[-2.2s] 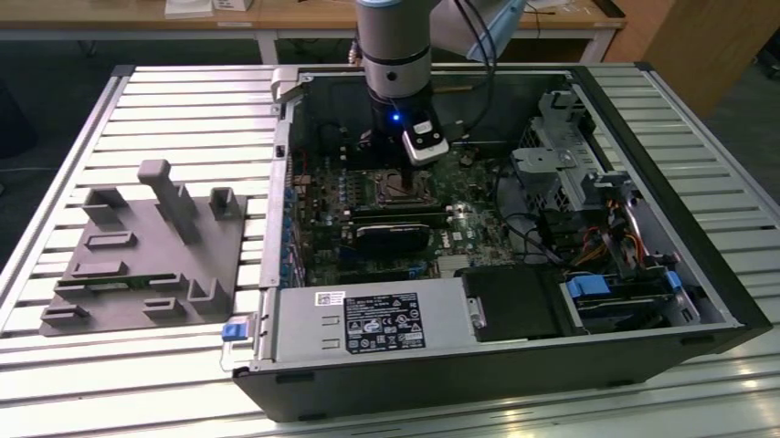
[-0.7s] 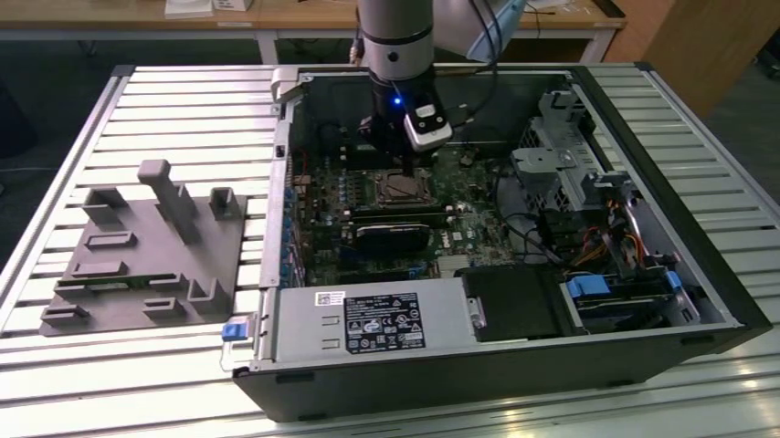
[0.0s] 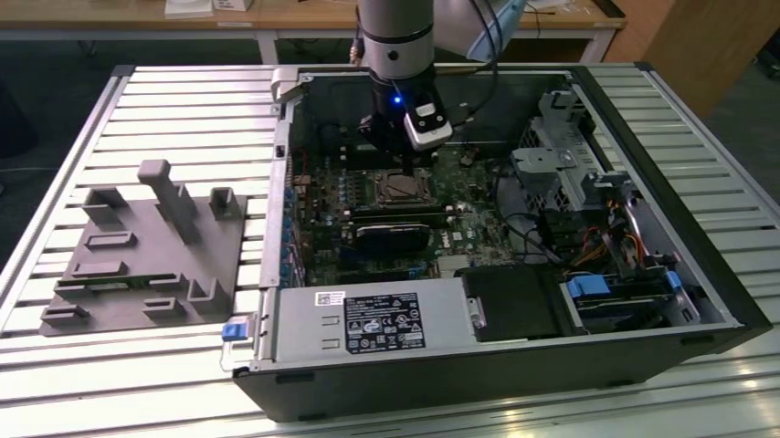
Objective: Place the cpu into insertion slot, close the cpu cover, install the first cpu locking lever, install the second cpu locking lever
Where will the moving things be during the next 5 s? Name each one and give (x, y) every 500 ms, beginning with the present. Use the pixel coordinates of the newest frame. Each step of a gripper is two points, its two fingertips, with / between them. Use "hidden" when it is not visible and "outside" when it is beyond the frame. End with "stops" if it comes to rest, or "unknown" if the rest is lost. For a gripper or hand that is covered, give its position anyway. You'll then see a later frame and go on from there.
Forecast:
gripper: (410, 180)/(410, 180) (406, 181)/(406, 181) (406, 181)/(406, 181) (406, 180)/(406, 180) (406, 179)/(406, 179) (407, 180)/(406, 180) (407, 183)/(407, 183) (408, 186)/(408, 186) (410, 190)/(410, 190) (413, 194)/(412, 194) (415, 197)/(415, 197)

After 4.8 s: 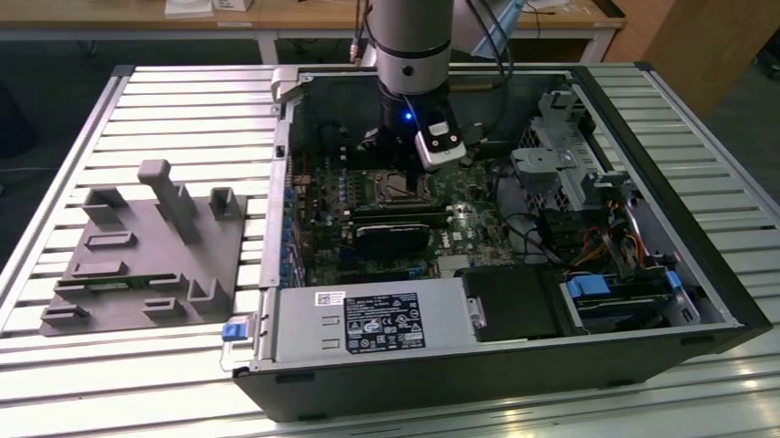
gripper: (414, 196)/(414, 196) (416, 199)/(415, 199) (416, 201)/(415, 201) (412, 204)/(412, 204) (409, 206)/(409, 206) (404, 208)/(404, 208) (400, 210)/(399, 210) (396, 211)/(395, 211) (394, 212)/(393, 212) stops

